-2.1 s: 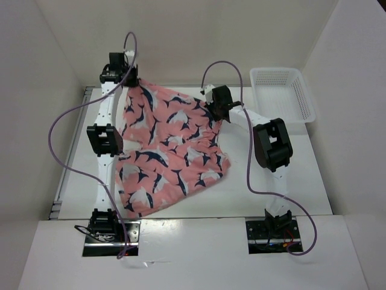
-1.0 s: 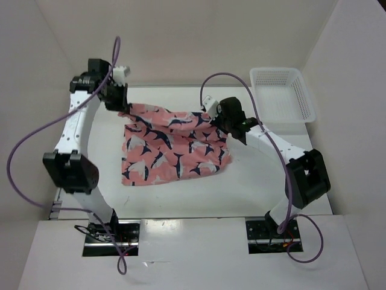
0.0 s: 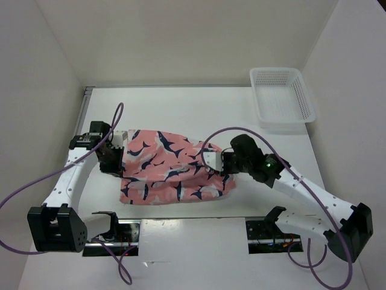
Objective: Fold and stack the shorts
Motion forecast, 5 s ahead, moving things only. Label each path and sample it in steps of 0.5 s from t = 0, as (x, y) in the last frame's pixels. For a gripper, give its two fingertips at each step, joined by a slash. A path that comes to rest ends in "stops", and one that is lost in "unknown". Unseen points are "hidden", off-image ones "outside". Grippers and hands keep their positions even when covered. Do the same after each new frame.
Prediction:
pink shark-print shorts: (173, 169) (172, 171) (171, 171) (171, 171) (171, 172) (172, 151) (173, 134) stops
robot's left gripper: (122, 175)/(122, 175) (122, 184)/(126, 185) (105, 177)/(122, 180) (120, 157)/(136, 159) (129, 162)/(129, 162) (129, 128)/(139, 129) (120, 132)/(137, 133) (125, 155)/(137, 155) (132, 155)/(132, 155) stops
robot's right gripper: (220, 165)/(220, 158) (217, 188)/(214, 174) (217, 150)/(225, 141) (220, 151)/(228, 147) (215, 158)/(216, 157) (210, 114)/(218, 111) (215, 114)/(225, 110) (218, 128)/(231, 124) (220, 136)/(227, 134) (217, 133)/(225, 131) (220, 134)/(220, 134)

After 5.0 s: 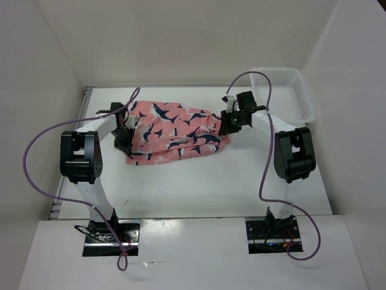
pink shark-print shorts: (173, 132) (173, 131) (173, 137) (171, 144) stops
robot's left gripper: (130, 154)/(130, 154) (125, 139)/(125, 139) (127, 161)/(127, 161) (118, 162)/(134, 164) (132, 137)/(147, 138) (141, 132)/(154, 134) (140, 129)/(154, 131) (146, 119)/(161, 124) (146, 165)/(158, 169) (144, 166)/(157, 171) (141, 162)/(156, 167)
robot's right gripper: (219, 134)/(221, 134) (223, 118)/(223, 118) (226, 142)/(226, 142) (229, 133)/(232, 130) (184, 138)/(184, 138) (189, 162)/(189, 162) (197, 166)/(197, 166) (186, 139)/(186, 139) (214, 144)/(214, 144) (215, 143)/(222, 137) (224, 140)/(239, 137)

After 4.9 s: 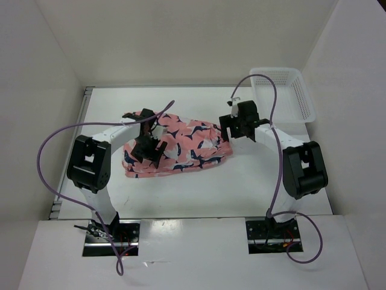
pink shark-print shorts: (172, 144) (172, 144) (171, 144) (171, 144) (171, 144) (173, 144) (182, 140) (192, 132) (199, 125) (196, 128) (190, 131)
robot's left gripper: (143, 162)/(157, 167) (136, 157)/(152, 162) (142, 136)/(158, 141) (164, 143)/(179, 150) (161, 141)/(176, 149) (162, 141)/(177, 149) (180, 136)/(193, 144) (199, 125)/(212, 134) (152, 135)/(168, 139) (166, 145)/(168, 146) (169, 146)/(170, 146)
robot's right gripper: (222, 136)/(238, 131) (220, 146)/(233, 144) (221, 147)/(222, 147) (216, 147)/(225, 146) (219, 149)/(226, 149) (221, 147)/(221, 147) (223, 121)/(223, 121) (235, 110)/(235, 110) (234, 102)/(234, 102) (213, 104)/(213, 104) (181, 119)/(181, 119)

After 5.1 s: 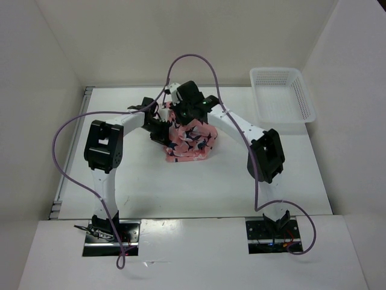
robot's left gripper: (169, 146)/(170, 146) (166, 145)/(166, 145) (157, 142)/(165, 142) (149, 124)/(163, 126) (162, 125)/(174, 127) (169, 128)/(171, 128) (170, 125)/(171, 125) (171, 123)/(171, 123) (167, 101)/(167, 101) (164, 118)/(165, 119) (163, 120)/(164, 121)
robot's right gripper: (178, 122)/(178, 122) (163, 130)/(172, 122) (172, 131)/(182, 120) (197, 139)/(209, 125) (201, 142)/(218, 136) (199, 147)/(215, 143) (200, 146)/(213, 144) (211, 141)/(211, 141) (212, 142)/(213, 142) (204, 144)/(213, 135) (182, 123)/(182, 123)

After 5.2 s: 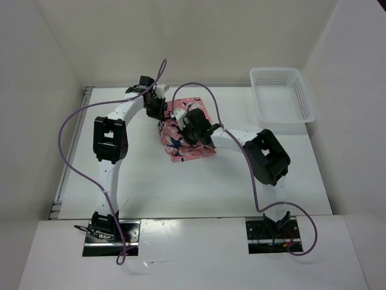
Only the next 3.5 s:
robot's left gripper: (163, 120)/(164, 120) (161, 114)/(168, 116) (155, 102)/(169, 106) (168, 137)/(172, 138) (163, 140)/(174, 143) (142, 98)/(159, 104) (89, 129)/(109, 127) (86, 130)/(107, 128)
robot's right gripper: (184, 138)/(184, 138) (179, 153)/(179, 153) (171, 138)/(171, 138) (195, 151)/(195, 151) (196, 152)/(197, 151) (226, 87)/(240, 81) (275, 107)/(295, 106) (273, 116)/(294, 115)

